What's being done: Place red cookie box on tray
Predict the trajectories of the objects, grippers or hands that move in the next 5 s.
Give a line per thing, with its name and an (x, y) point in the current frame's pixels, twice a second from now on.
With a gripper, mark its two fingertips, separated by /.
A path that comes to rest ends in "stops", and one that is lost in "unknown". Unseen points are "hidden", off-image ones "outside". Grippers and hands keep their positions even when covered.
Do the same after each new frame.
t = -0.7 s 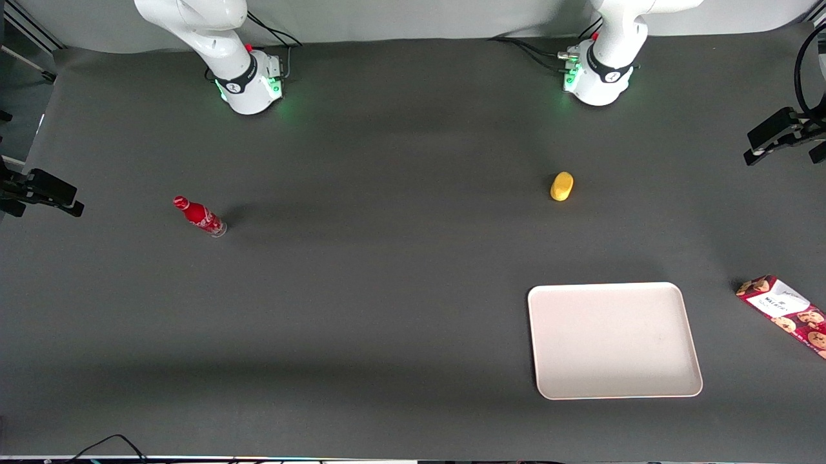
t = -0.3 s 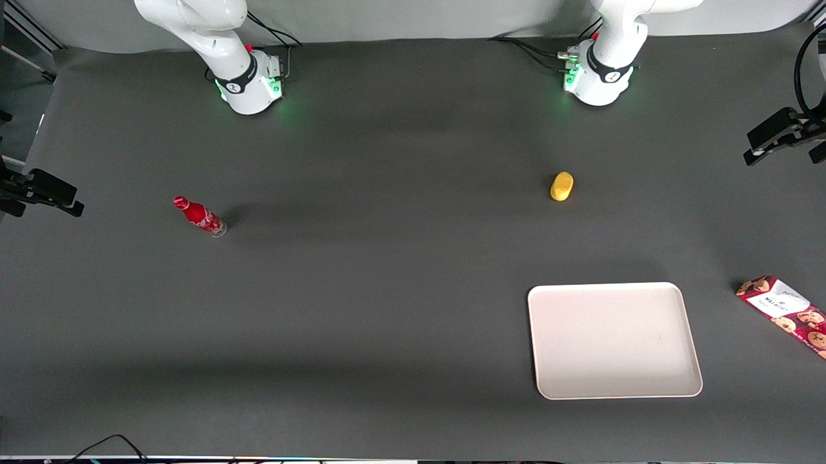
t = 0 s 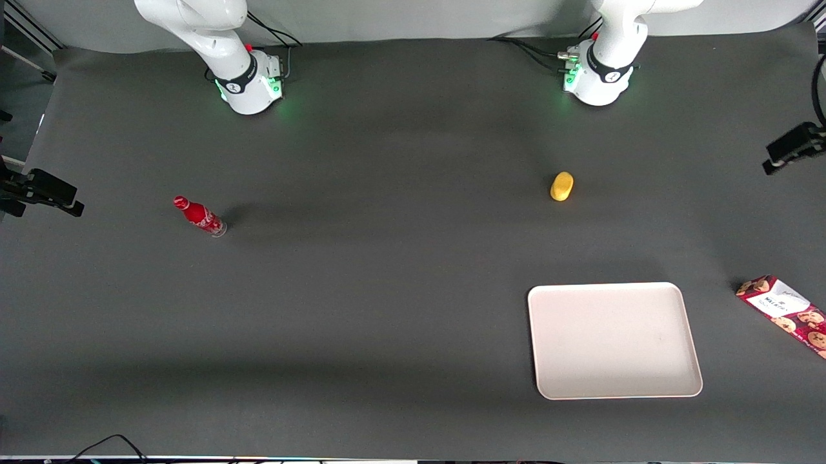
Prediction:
red cookie box: (794, 318) (794, 318) (794, 318) (794, 318) (794, 318) (795, 320) (799, 321) (812, 318) (824, 309) (758, 324) (720, 335)
gripper: (766, 171)/(825, 165) outside outside outside (794, 334)/(814, 312) (797, 330)/(809, 319) (802, 326)/(803, 325) (822, 319)/(824, 318) outside (749, 326)/(752, 326) (711, 343)/(714, 343)

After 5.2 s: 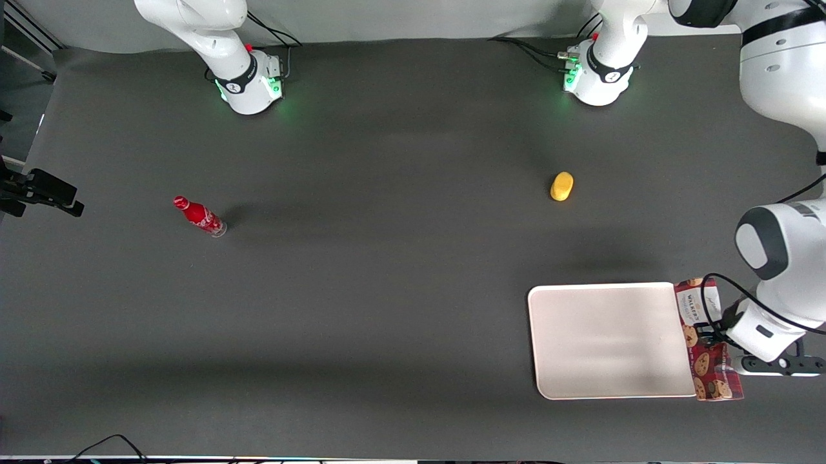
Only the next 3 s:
red cookie box: (709, 338) (686, 336) (673, 332) stops
gripper: (703, 344)/(706, 344) (679, 338)/(681, 338) (668, 336)/(671, 336) (659, 338)/(686, 336) (678, 313)/(719, 312) (714, 236)/(765, 235) (735, 175)/(797, 175)

